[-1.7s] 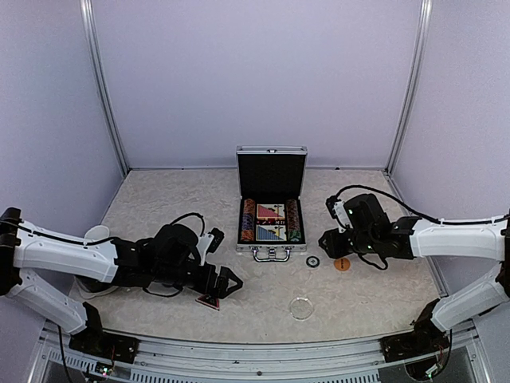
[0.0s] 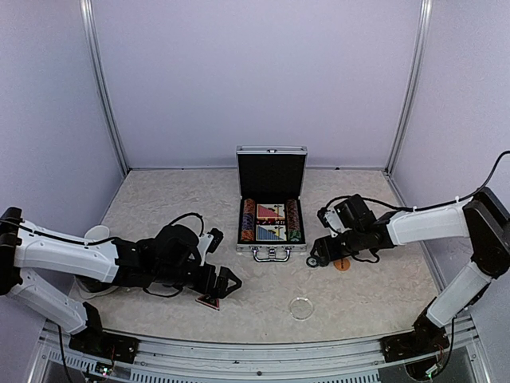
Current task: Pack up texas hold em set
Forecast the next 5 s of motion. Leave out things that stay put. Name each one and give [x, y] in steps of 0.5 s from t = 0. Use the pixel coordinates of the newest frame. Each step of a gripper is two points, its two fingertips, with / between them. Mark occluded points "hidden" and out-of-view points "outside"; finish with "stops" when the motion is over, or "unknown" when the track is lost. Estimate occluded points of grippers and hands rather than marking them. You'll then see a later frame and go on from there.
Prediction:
robot's left gripper: [215, 276]/[241, 284] [214, 276]/[239, 285] [214, 275]/[239, 285] [214, 274]/[240, 284] [214, 274]/[239, 283] [214, 274]/[240, 283] [213, 275]/[238, 284] [212, 276]/[237, 285] [212, 275]/[237, 284] [213, 271]/[238, 279] [243, 228]/[267, 229]
robot's right gripper: [312, 254]/[329, 249] [313, 257]/[329, 252] [313, 258]/[326, 254] [313, 262]/[325, 256] [313, 263]/[322, 258] [315, 261]/[326, 255] [318, 266]/[333, 256] [317, 269]/[330, 259] [318, 266]/[326, 260] [317, 250]/[325, 244] [300, 243]/[307, 234]

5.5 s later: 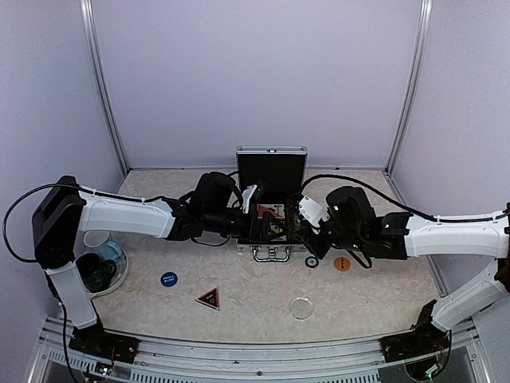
robot's left gripper: [270, 231]/[287, 231] [278, 226]/[292, 226] [263, 232]/[282, 231] [242, 240]/[262, 240] [227, 242]/[249, 242] [225, 243]/[247, 244] [225, 245]/[248, 246] [232, 248]/[254, 249] stops
robot's right gripper: [293, 235]/[301, 225] [297, 231]/[305, 222] [315, 209]/[329, 201] [302, 257]/[322, 243] [299, 267]/[317, 255] [303, 267]/[316, 257] [305, 266]/[314, 259] [299, 262]/[309, 254] [302, 277]/[316, 264] stops

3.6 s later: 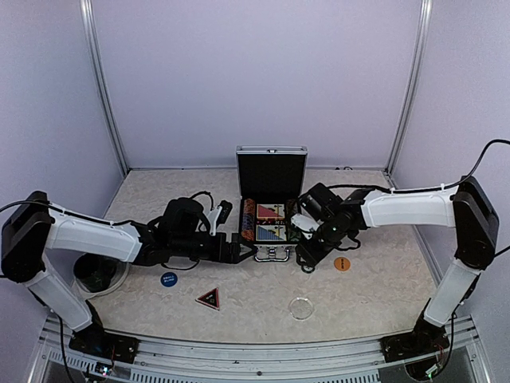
robot's right gripper: [298, 263]/[309, 253] [302, 275]/[316, 263] [302, 274]/[314, 262] [303, 275]/[314, 263] [302, 274]/[313, 263] [298, 272]/[310, 261] [299, 273]/[310, 261] [302, 275]/[313, 264] [304, 273]/[311, 265] [300, 268]/[306, 261] [295, 274]/[308, 260]

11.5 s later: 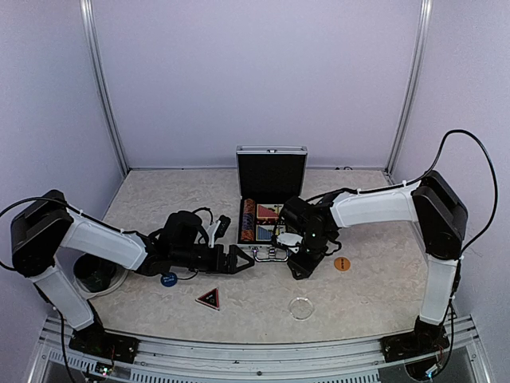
robot's left gripper: [234, 263]/[253, 262] [234, 263]/[253, 262] [234, 264]/[253, 262] [234, 264]/[253, 262] [233, 265]/[252, 264] [240, 272]/[258, 271] [247, 270]/[264, 268] [247, 270]/[264, 268] [248, 273]/[265, 271] [255, 272]/[271, 269] [255, 272]/[272, 270]
robot's right gripper: [296, 278]/[303, 269] [292, 274]/[300, 264] [293, 279]/[306, 263] [293, 281]/[302, 270] [293, 279]/[300, 270] [286, 276]/[294, 266] [289, 285]/[300, 272] [291, 281]/[297, 273] [289, 281]/[295, 274] [284, 286]/[295, 271] [287, 285]/[296, 274]

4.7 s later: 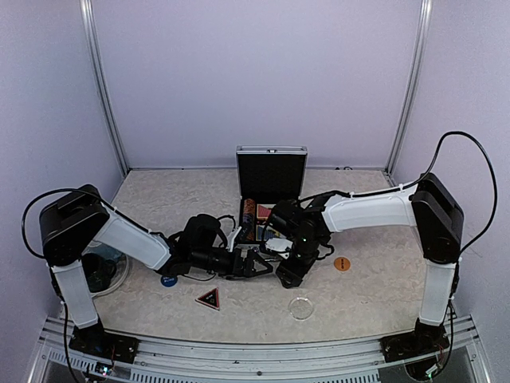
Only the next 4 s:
robot's left gripper: [255, 272]/[272, 270] [255, 272]/[272, 270] [255, 272]/[272, 269] [257, 273]/[273, 270] [275, 265]/[297, 271] [277, 273]/[302, 287] [281, 273]/[300, 286] [284, 275]/[298, 285] [284, 277]/[298, 286]
robot's right gripper: [285, 286]/[296, 271] [288, 284]/[295, 274] [287, 285]/[293, 275] [282, 279]/[289, 268] [298, 251]/[320, 235] [326, 240]/[351, 230] [328, 247]/[353, 238] stops

